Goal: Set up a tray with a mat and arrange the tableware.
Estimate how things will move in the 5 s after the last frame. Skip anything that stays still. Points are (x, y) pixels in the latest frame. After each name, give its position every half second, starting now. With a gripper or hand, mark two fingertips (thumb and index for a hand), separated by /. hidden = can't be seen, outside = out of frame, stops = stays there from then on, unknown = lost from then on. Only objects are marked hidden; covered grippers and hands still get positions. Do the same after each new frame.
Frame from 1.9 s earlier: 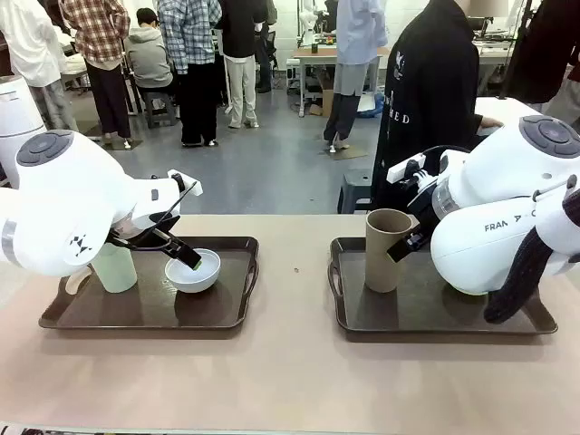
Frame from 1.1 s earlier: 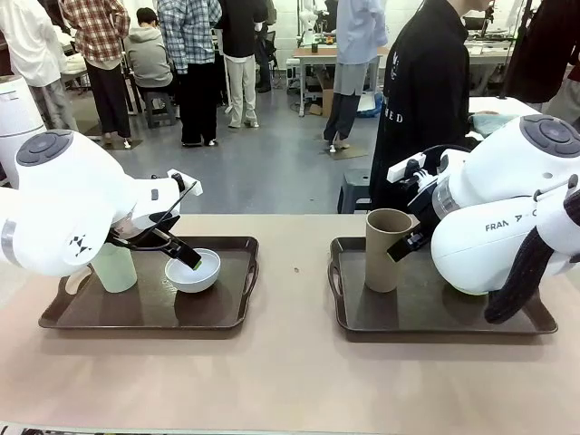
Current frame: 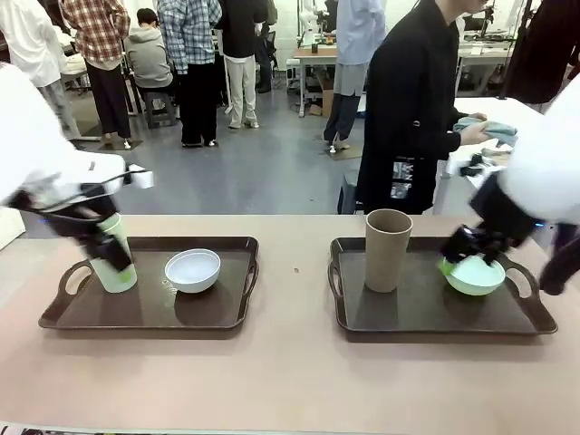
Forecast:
light blue cloth: (487, 130) (459, 139) (403, 145) (333, 147) (272, 150) (233, 160) (192, 171) (178, 178) (170, 183) (154, 186) (154, 189)
hand on the left: (488, 123)/(491, 136) (448, 130)/(444, 143) (390, 134)/(382, 147) (326, 131)/(322, 141) (272, 131)/(271, 139) (231, 141)/(233, 148) (184, 154)/(190, 158) (164, 162)/(164, 167) (153, 168)/(145, 173) (136, 170)/(126, 174) (136, 172)/(126, 177)
hand on the right: (475, 117)/(486, 118) (462, 123)/(469, 127) (415, 132)/(423, 139) (351, 136)/(353, 148) (291, 145)/(288, 158) (250, 159)/(247, 173) (215, 169)/(217, 183) (203, 170)/(209, 184) (194, 171)/(206, 185) (178, 176)/(193, 188) (181, 178)/(195, 191)
robot's left gripper: (135, 275)/(106, 254) (135, 272)/(106, 251) (68, 241)/(38, 231) (91, 199)/(76, 219) (101, 181)/(100, 216) (77, 163)/(90, 210) (82, 167)/(93, 214) stops
robot's right gripper: (480, 261)/(441, 269) (481, 261)/(441, 269) (518, 254)/(501, 238) (494, 231)/(512, 194) (512, 208)/(562, 158) stops

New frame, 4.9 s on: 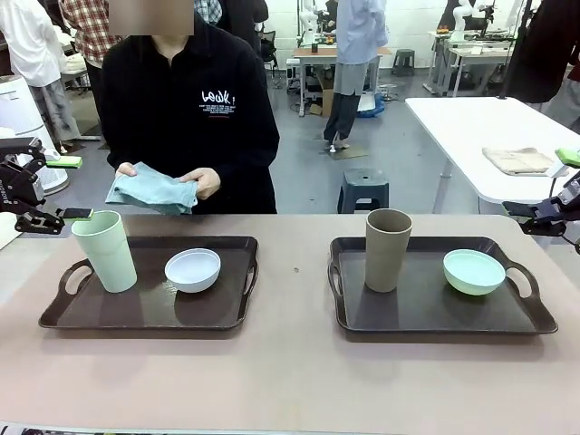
light blue cloth: (152, 190) (163, 185) (173, 173) (189, 158) (194, 156) (201, 163) (199, 161) (202, 161) (193, 162) (187, 154) (180, 136)
hand on the left: (134, 174)/(124, 179) (143, 166)/(133, 170) (157, 140)/(147, 148) (177, 120)/(172, 131) (180, 121)/(182, 133) (183, 122)/(180, 134) (194, 121)/(189, 131) (185, 126)/(187, 136) (162, 130)/(164, 140) (136, 122)/(138, 133) (116, 90)/(121, 102)
hand on the right: (178, 179)/(192, 191) (194, 175)/(205, 188) (205, 178)/(207, 193) (192, 144)/(188, 160) (191, 120)/(184, 131) (202, 126)/(193, 131) (196, 121)/(187, 131) (198, 126)/(189, 130) outside outside (267, 125)/(269, 134)
robot's left gripper: (81, 167)/(92, 214) (77, 162)/(89, 205) (44, 123)/(41, 134) (45, 129)/(38, 132) (23, 161)/(27, 155) outside/(13, 180) outside/(25, 186) (9, 222)/(41, 199) (11, 225)/(43, 203) (17, 247)/(53, 226) (51, 245)/(78, 227)
robot's right gripper: (509, 208)/(559, 159) (493, 198)/(536, 149) (357, 148)/(348, 100) (297, 159)/(280, 105) (274, 241)/(227, 218) (230, 242)/(169, 228) (248, 242)/(193, 240) (255, 245)/(207, 250) (252, 241)/(204, 247) (249, 254)/(206, 261) (244, 257)/(202, 264)

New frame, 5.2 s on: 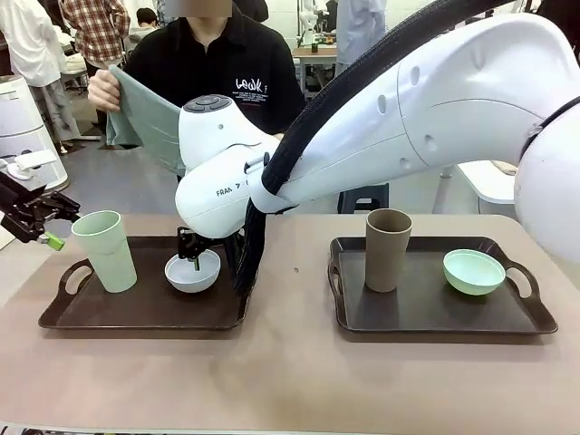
light green cup: (106, 252) (106, 252) (106, 252) (107, 252) (109, 252) (111, 252) (111, 252) (105, 241) (76, 194) (56, 159) (61, 168)
pale lavender bowl: (193, 270) (193, 270) (193, 270) (193, 270) (193, 270) (193, 270) (188, 269) (184, 264) (161, 235) (161, 210) (157, 212)
light blue cloth: (172, 131) (168, 129) (179, 144) (189, 153) (195, 158) (199, 163) (198, 166) (208, 168) hidden (200, 176) (165, 216)
hand on the left: (115, 73)/(119, 84) (148, 58)/(152, 69) (177, 78)/(178, 90) (180, 90)/(180, 99) (176, 93)/(178, 101) (173, 101)/(176, 110) (186, 105)/(184, 113) (200, 109)/(192, 117) outside (107, 125)/(108, 139) (62, 199)/(57, 207)
hand on the right: (273, 137)/(271, 147) outside outside (192, 99)/(193, 108) (198, 107)/(203, 118) (195, 103)/(197, 111) (197, 103)/(191, 111) (212, 111)/(211, 119) outside outside (240, 219)/(253, 227)
robot's left gripper: (62, 247)/(88, 228) (65, 248)/(90, 230) (78, 260)/(103, 240) (89, 267)/(113, 248) (104, 268)/(122, 254) (103, 268)/(125, 250) (116, 263)/(120, 259) (102, 266)/(124, 248) (65, 211)/(95, 192) (49, 186)/(81, 165) (54, 194)/(86, 173)
robot's right gripper: (242, 259)/(200, 267) (244, 259)/(202, 266) (243, 259)/(203, 264) (235, 272)/(195, 276) (222, 279)/(210, 280) (215, 276)/(214, 276) (216, 269)/(213, 269) (216, 269)/(213, 269) (193, 230)/(189, 231) (199, 207)/(195, 207) (197, 211)/(192, 211)

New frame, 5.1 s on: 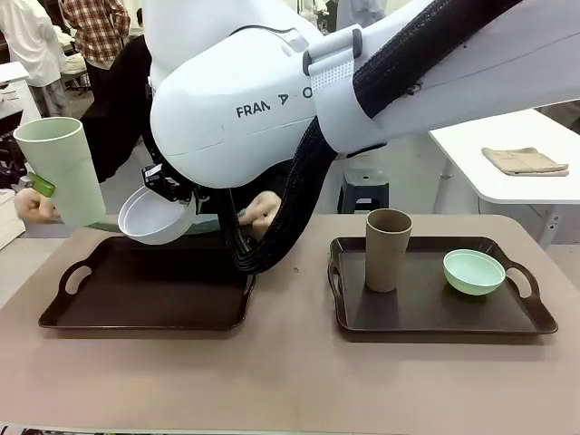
light green cup: (62, 170) (62, 170) (62, 169) (62, 169) (62, 169) (62, 169) (62, 170) (67, 180) (79, 206) (90, 213) (110, 227)
pale lavender bowl: (157, 213) (157, 212) (157, 212) (157, 212) (157, 212) (157, 212) (157, 212) (164, 215) (184, 224) (187, 231) (194, 250)
light blue cloth: (159, 224) (153, 241) (144, 282) (142, 305) (142, 305) (143, 303) (145, 298) stops
hand on the left: (53, 214)/(47, 220) (22, 248)/(40, 250) (9, 281)/(25, 283) (43, 293)/(27, 305) (89, 239)/(93, 248) (112, 231)/(103, 235) (116, 223)/(112, 230) outside (193, 179)/(190, 186) outside outside
hand on the right: (240, 219)/(253, 227) (236, 248)/(231, 261) (224, 282)/(228, 296) (232, 277)/(252, 303) (258, 235)/(265, 240) (258, 232)/(264, 236) (257, 215)/(258, 225) (232, 189)/(233, 199) outside outside outside
robot's left gripper: (54, 193)/(85, 172) (54, 192)/(85, 172) (54, 192)/(85, 172) (54, 192)/(85, 172) (54, 192)/(85, 172) (54, 192)/(85, 172) (54, 192)/(85, 172) (56, 199)/(89, 178) (72, 233)/(105, 209) (80, 235)/(111, 212) (103, 251)/(130, 229)
robot's right gripper: (196, 210)/(192, 211) (196, 210)/(192, 210) (196, 210)/(192, 210) (196, 210)/(192, 210) (196, 210)/(192, 210) (196, 210)/(192, 210) (196, 210)/(192, 210) (199, 210)/(195, 210) (220, 230)/(217, 230) (216, 233)/(213, 233) (222, 253)/(219, 253)

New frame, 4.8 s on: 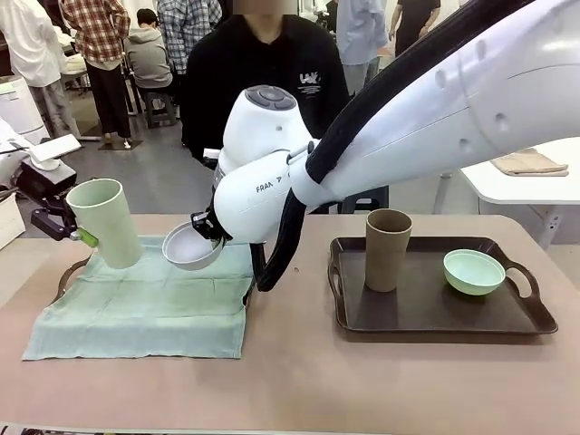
light green cup: (106, 223) (115, 234) (123, 243) stops
pale lavender bowl: (193, 245) (197, 257) (200, 268) (202, 273) stops
beige cloth: (525, 162) (525, 162) (525, 162) (525, 162) (525, 162) (525, 162) (525, 162) (527, 162) (526, 156) (510, 138) (492, 133)
hand on the left: outside outside outside outside (479, 160)/(474, 170) (494, 157)/(489, 169) (519, 155)/(518, 167) (540, 160)/(542, 169) (542, 152)/(541, 161) (527, 112)/(529, 121) (522, 88)/(524, 98)
hand on the right: outside outside outside outside outside outside (484, 143)/(495, 142) (494, 141)/(505, 140) (495, 137)/(505, 138) outside outside
robot's left gripper: (98, 245)/(126, 222) (108, 261)/(135, 240) (116, 262)/(140, 241) (115, 265)/(142, 242) (108, 259)/(132, 237) (54, 252)/(80, 234) (45, 202)/(49, 185) (55, 195)/(49, 178) (54, 196)/(51, 179) (71, 200)/(50, 177) (66, 205)/(34, 173)
robot's right gripper: (220, 247)/(217, 247) (223, 260)/(220, 260) (224, 273)/(221, 273) (242, 269)/(206, 271) (255, 256)/(223, 260) (255, 225)/(210, 229) (302, 203)/(247, 212) (301, 195)/(245, 205) (302, 195)/(246, 205) (335, 178)/(273, 177) (421, 177)/(351, 160)

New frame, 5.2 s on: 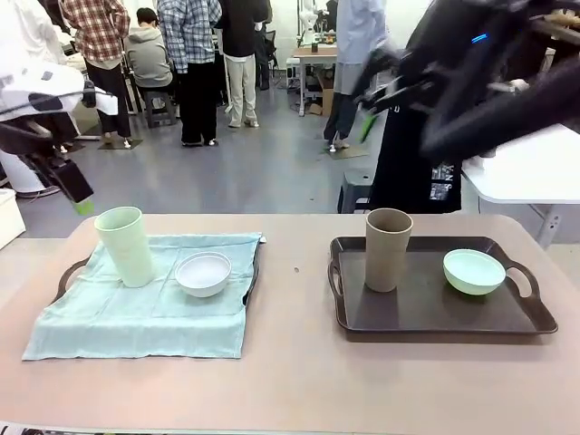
beige cloth: (485, 134) (477, 139) (444, 151) (416, 161) (395, 167) (398, 175) (408, 182) (416, 182) (418, 163) (413, 165) (408, 169)
hand on the left: (523, 83)/(525, 92) (507, 101)/(506, 112) (464, 120)/(462, 129) (426, 134)/(424, 142) (394, 141)/(393, 148) (393, 145)/(391, 153) (400, 149)/(396, 157) (406, 144)/(401, 153) (407, 121)/(405, 130) (406, 122)/(403, 131) (402, 125)/(401, 134)
hand on the right: outside outside outside (429, 130)/(435, 136) (412, 136)/(413, 144) (419, 143)/(418, 151) (432, 151)/(430, 158) (443, 150)/(440, 157) (446, 129)/(441, 138) (442, 130)/(437, 139) (436, 132)/(432, 140)
robot's left gripper: (80, 210)/(49, 183) (111, 199)/(90, 197) (128, 189)/(113, 200) (51, 128)/(76, 179) (47, 130)/(73, 183) stops
robot's right gripper: (430, 169)/(363, 146) (496, 164)/(457, 116) (489, 150)/(466, 89) outside outside outside stops

